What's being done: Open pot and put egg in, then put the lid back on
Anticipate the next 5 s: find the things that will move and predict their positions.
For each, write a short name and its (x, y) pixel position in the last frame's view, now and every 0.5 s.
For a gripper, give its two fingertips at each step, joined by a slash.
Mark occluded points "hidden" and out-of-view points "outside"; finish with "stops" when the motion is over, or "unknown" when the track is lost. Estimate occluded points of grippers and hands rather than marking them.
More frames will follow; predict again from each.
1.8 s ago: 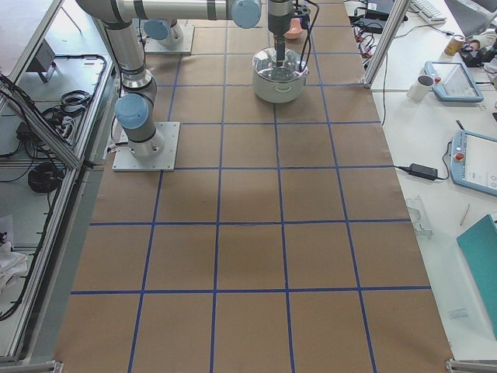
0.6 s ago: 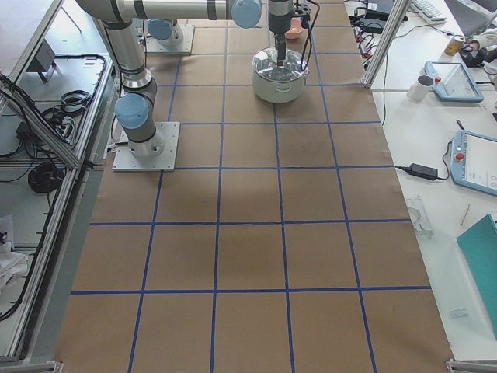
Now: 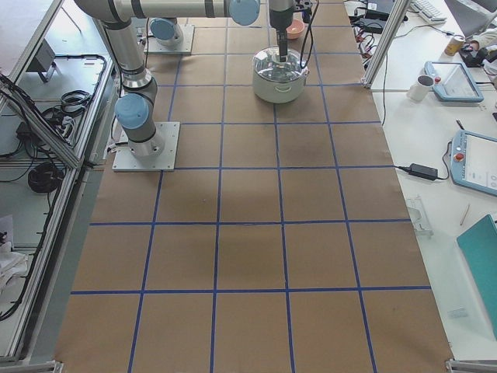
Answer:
robot's left gripper: (293, 2)/(293, 11) (295, 12)/(296, 21) (292, 17)/(293, 26) (290, 20)/(291, 29) (291, 20)/(292, 29) (290, 22)/(292, 31) (290, 24)/(291, 33) (290, 26)/(291, 34) (290, 28)/(291, 35) (290, 29)/(290, 35) (288, 13)/(289, 19)
robot's right gripper: (281, 45)/(283, 61) (282, 42)/(284, 57) (287, 32)/(289, 47) (289, 33)/(290, 47) (284, 41)/(285, 55) (280, 48)/(280, 61) (280, 51)/(280, 61) (280, 51)/(280, 59) (281, 47)/(281, 54) (285, 43)/(286, 51) (285, 47)/(287, 55)

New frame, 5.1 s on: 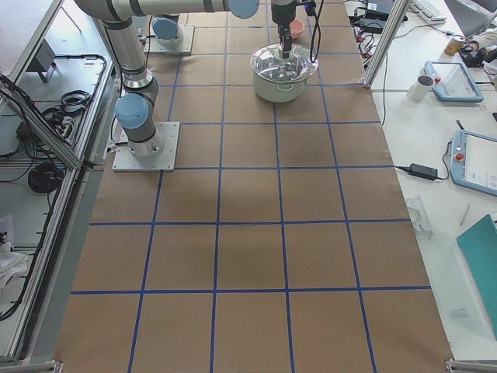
glass pot lid: (284, 63) (282, 67) (280, 71) (279, 73) (279, 73) (278, 73) (278, 74) (280, 66) (283, 57) (286, 48) (284, 52)
robot's left gripper: (287, 9)/(288, 15) (285, 15)/(287, 22) (282, 45)/(285, 52) (280, 61)/(282, 69) (278, 66)/(280, 74) (278, 60)/(282, 71) (272, 38)/(276, 48) outside/(258, 6) outside outside outside
robot's right gripper: (284, 48)/(286, 57) (280, 57)/(283, 66) (279, 58)/(283, 67) (278, 58)/(282, 67) (278, 58)/(282, 67) (279, 59)/(283, 68) (279, 59)/(283, 68) (280, 55)/(283, 64) (283, 41)/(284, 49) (286, 35)/(285, 43) (284, 39)/(283, 47)

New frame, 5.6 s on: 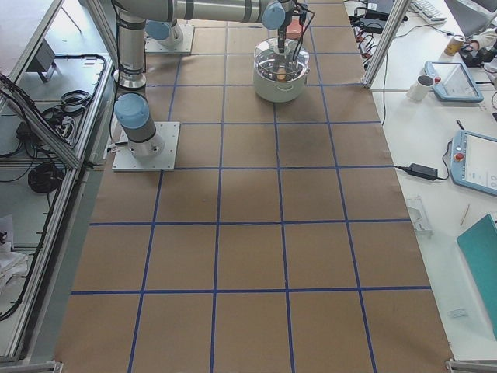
robot's right gripper: (282, 44)/(282, 51) (282, 46)/(282, 53) (281, 47)/(281, 55) (281, 48)/(281, 56) (282, 48)/(282, 56) (282, 50)/(281, 57) (282, 48)/(281, 58) (285, 41)/(285, 55) (280, 38)/(283, 53) (265, 33)/(269, 48) (265, 34)/(268, 49)

